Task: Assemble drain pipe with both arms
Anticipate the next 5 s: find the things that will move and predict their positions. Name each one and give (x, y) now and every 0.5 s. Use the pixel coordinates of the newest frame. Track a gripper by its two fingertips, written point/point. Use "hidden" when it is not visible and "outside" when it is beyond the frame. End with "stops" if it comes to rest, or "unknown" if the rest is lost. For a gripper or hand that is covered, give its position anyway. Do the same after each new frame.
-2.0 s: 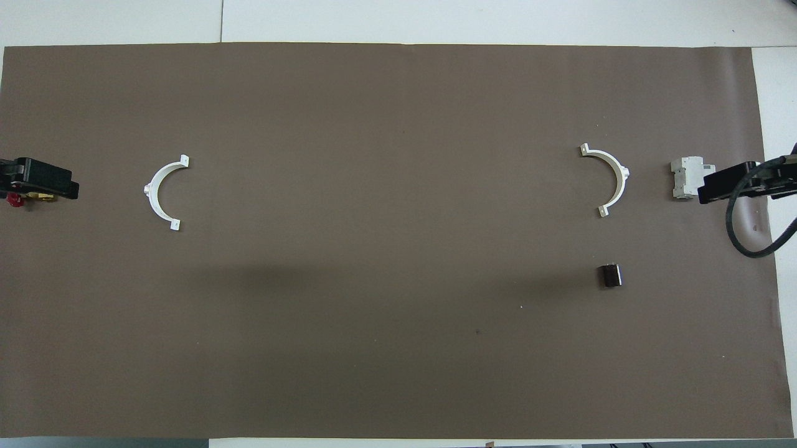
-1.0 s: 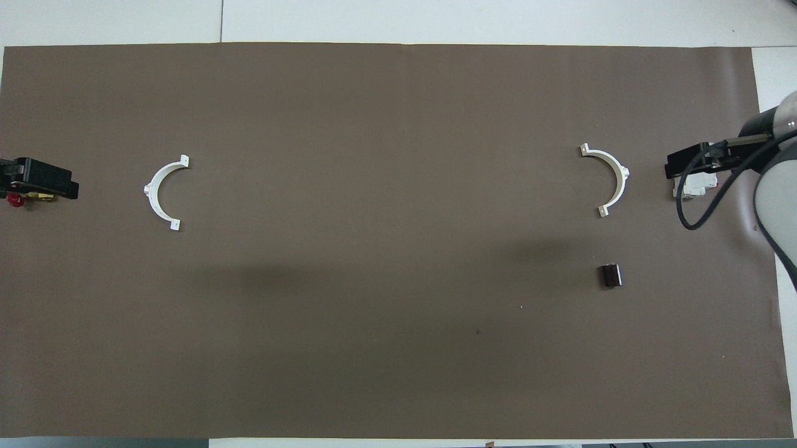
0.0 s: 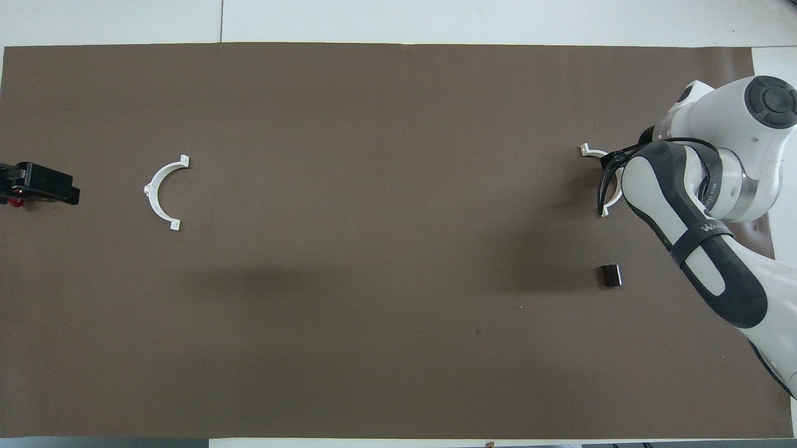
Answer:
white half-ring pipe clamp: (167, 193) (167, 193) (167, 193) (167, 193) (167, 193) (162, 190) (184, 184) (257, 177) (336, 188) (378, 194) (392, 194)
white half-ring pipe clamp: (606, 179) (606, 179) (606, 179) (526, 180) (441, 181) (432, 187) (429, 194) stops
robot's left gripper: (70, 195)/(2, 196) (98, 190)/(37, 191) (148, 189)/(98, 189) (163, 180)/(119, 180) (164, 184)/(133, 183) (149, 188)/(139, 187) (157, 181)/(147, 180) (241, 170)/(231, 169) (328, 181)/(318, 181) (366, 189)/(356, 188) (380, 189)/(371, 189)
robot's right gripper: (637, 158)/(605, 166) (632, 165)/(608, 171) (626, 171)/(607, 176) (606, 165)/(597, 168) (454, 180)/(444, 181) (448, 187)/(439, 187) (446, 194)/(437, 194) (447, 196)/(438, 197) (523, 162)/(476, 165) (695, 180)/(625, 183) (734, 201)/(662, 202)

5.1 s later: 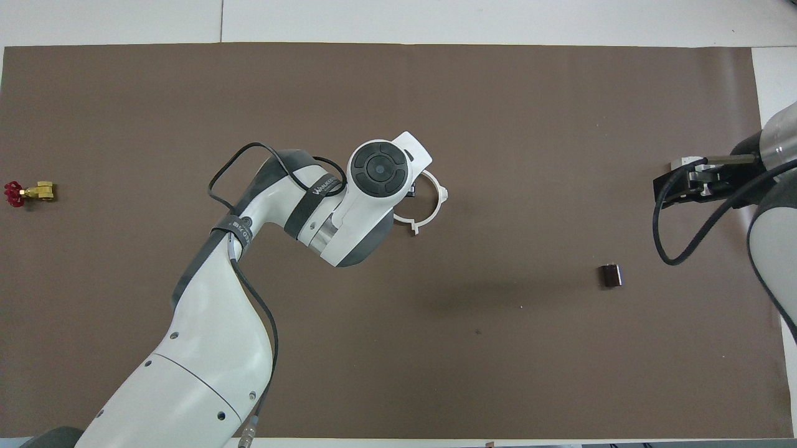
robot's left gripper: (383, 189)/(374, 189) (385, 189)/(375, 188) (386, 191)/(377, 191) (387, 192)/(377, 191) (390, 196)/(381, 195) (390, 196)/(381, 195) (390, 196)/(381, 195) (390, 196)/(381, 195) (391, 195)/(381, 194) (391, 193)/(380, 192) (392, 176)/(348, 176)
robot's right gripper: (732, 200)/(661, 201) (732, 199)/(661, 201) (738, 198)/(667, 200) (754, 199)/(685, 198) (766, 199)/(697, 196) (771, 195)/(701, 193) stops

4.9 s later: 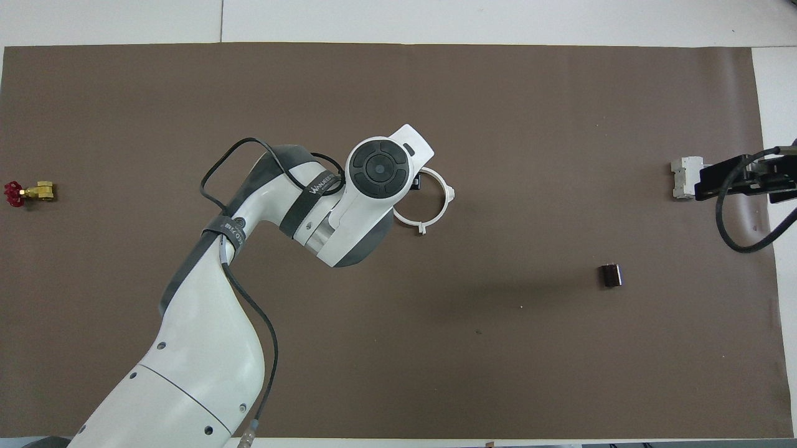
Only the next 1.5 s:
robot's left gripper: (396, 181)/(359, 180) (315, 165)/(265, 168) (212, 159)/(160, 164) (105, 162)/(43, 165)

